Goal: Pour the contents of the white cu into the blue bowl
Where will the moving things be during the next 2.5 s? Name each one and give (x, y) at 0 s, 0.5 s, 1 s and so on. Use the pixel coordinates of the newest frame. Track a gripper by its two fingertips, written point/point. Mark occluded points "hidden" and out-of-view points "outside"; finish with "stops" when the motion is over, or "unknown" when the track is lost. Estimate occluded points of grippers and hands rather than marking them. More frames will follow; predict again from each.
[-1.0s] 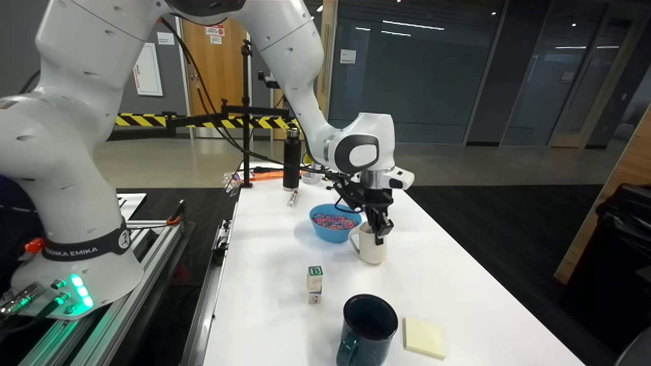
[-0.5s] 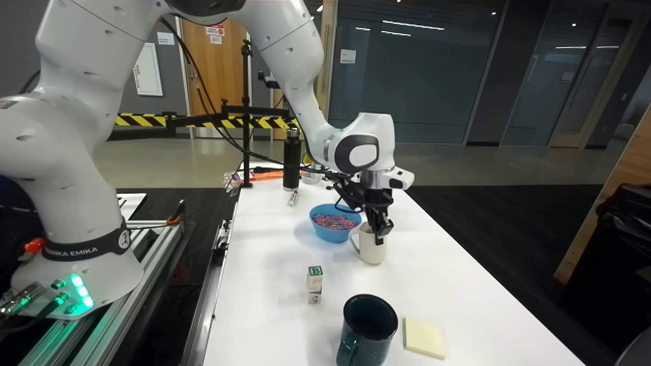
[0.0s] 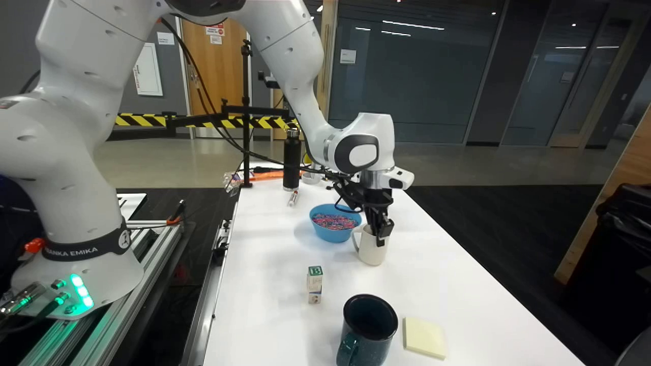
gripper: (381, 245)/(377, 241) (384, 247)/(375, 237) (391, 238)/(377, 225) (394, 219)/(378, 208) (387, 211)/(372, 200) (383, 213)/(371, 202)

